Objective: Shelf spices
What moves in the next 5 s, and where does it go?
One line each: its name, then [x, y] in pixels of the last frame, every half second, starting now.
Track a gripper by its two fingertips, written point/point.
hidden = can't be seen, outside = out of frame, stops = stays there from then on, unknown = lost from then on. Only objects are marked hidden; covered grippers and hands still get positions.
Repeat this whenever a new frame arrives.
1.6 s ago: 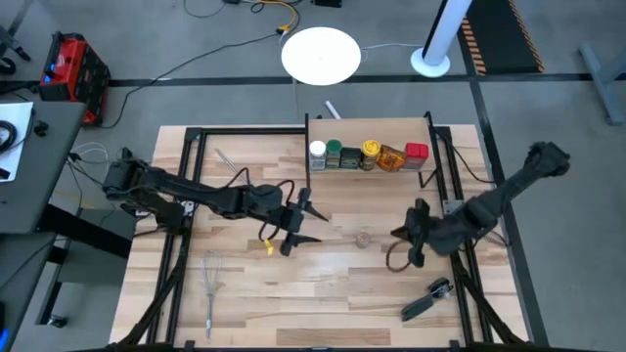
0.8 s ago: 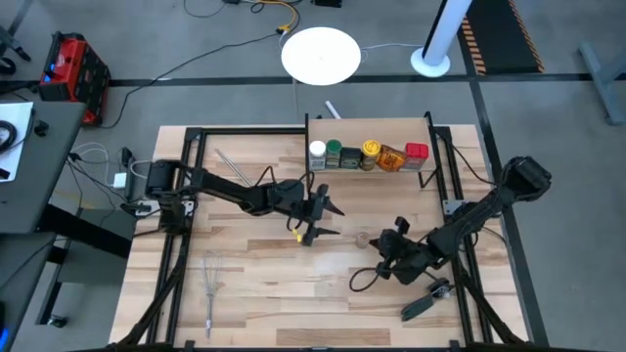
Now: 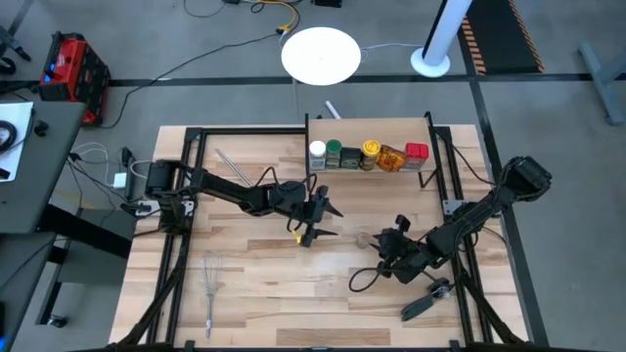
robot's right gripper: [369, 244]/[372, 237] [365, 244]/[371, 231] [365, 245]/[371, 231] [361, 247]/[366, 232] [359, 245]/[364, 230] [358, 244]/[362, 230] [359, 242]/[362, 232] [359, 242]/[362, 233] [358, 245]/[361, 232] [354, 244]/[357, 230] [354, 245]/[356, 232]

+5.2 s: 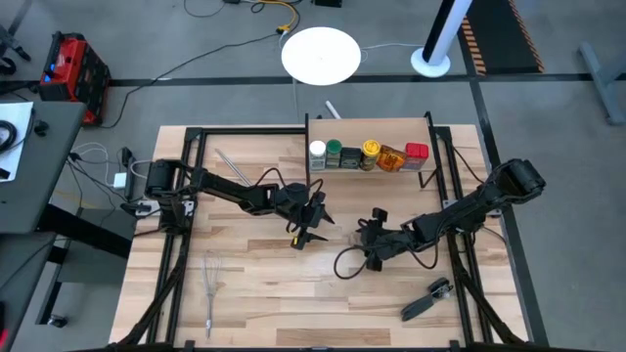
small clear cup: [357, 238] [356, 239] [354, 239] [352, 239] [351, 239] [350, 239] [346, 240] [341, 241] [338, 242] stops
robot's right gripper: [354, 245]/[356, 232] [354, 245]/[356, 232] [352, 246]/[353, 233] [351, 245]/[353, 233] [351, 245]/[352, 233] [351, 247]/[351, 234] [348, 247]/[348, 233] [343, 251]/[342, 237] [337, 252]/[336, 239] [335, 252]/[332, 239] [332, 253]/[328, 241]

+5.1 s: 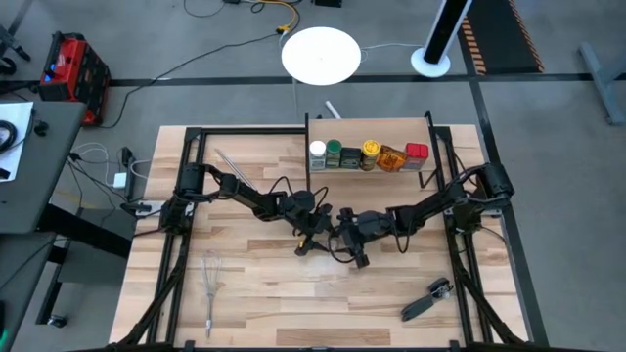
robot's right gripper: [332, 252]/[328, 240] [332, 252]/[330, 241] [335, 253]/[334, 245] [335, 252]/[334, 246] [334, 251]/[333, 245] [345, 254]/[344, 248] [349, 247]/[347, 240] [348, 245]/[347, 233] [344, 249]/[342, 230] [342, 250]/[340, 232] [339, 252]/[337, 234]

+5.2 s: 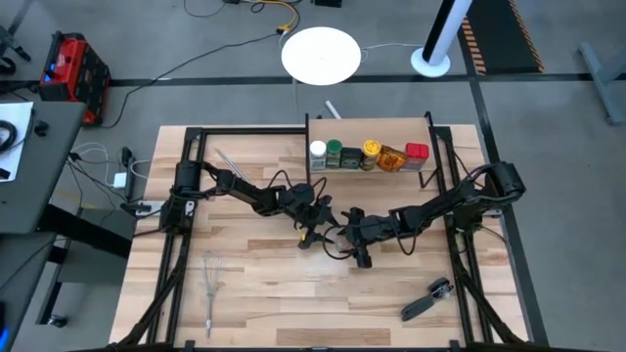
small clear cup: [342, 242] [361, 231] [379, 220] [409, 198] [433, 177] [442, 168] [438, 168] hidden hidden hidden hidden
robot's right gripper: [339, 252]/[337, 235] [339, 251]/[338, 240] [365, 235]/[365, 224] [405, 203]/[411, 193] [426, 180]/[434, 171] [433, 169]/[442, 162] [433, 166]/[443, 161] [429, 163]/[441, 160] [428, 158]/[439, 156] [426, 155]/[438, 153] [420, 152]/[436, 149]

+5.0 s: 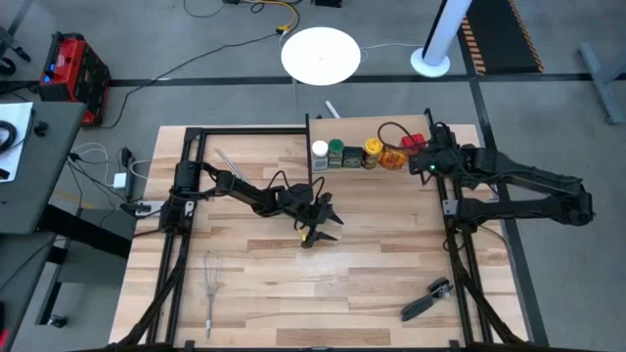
robot's right gripper: [420, 152]/[436, 149] [421, 145]/[436, 142] [429, 191]/[441, 186] [429, 211]/[441, 206] [425, 215]/[437, 211] [431, 220]/[439, 218] [436, 218]/[436, 218] [430, 219]/[430, 219] [435, 209]/[435, 209] [418, 219]/[418, 219] [420, 226]/[420, 226]

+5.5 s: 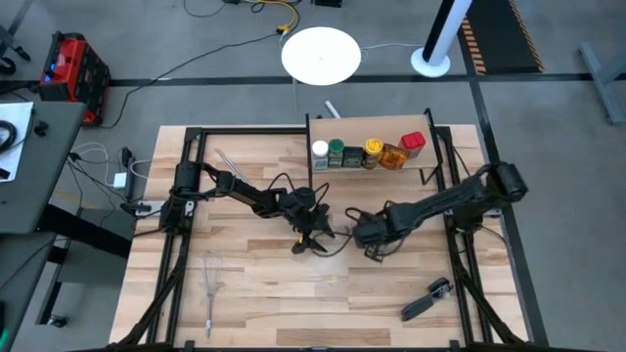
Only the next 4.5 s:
small clear cup: hidden [324, 187] [322, 185] [320, 188] [319, 193] [317, 197] [313, 200] [313, 202] stops
robot's left gripper: [334, 239]/[327, 252] [336, 235]/[329, 248] [306, 228]/[299, 242] [291, 197]/[289, 213] [297, 190]/[296, 206] [302, 200]/[300, 215] [308, 204]/[305, 220] [306, 203]/[303, 218] [304, 201]/[302, 216] [301, 202]/[299, 217]
robot's right gripper: [377, 235]/[377, 234] [375, 216]/[375, 216] [364, 201]/[364, 201] [330, 195]/[331, 195] [331, 192]/[331, 192] [327, 191]/[327, 191] [324, 203]/[324, 203] [329, 203]/[329, 202] [323, 197]/[323, 197] [320, 207]/[320, 207]

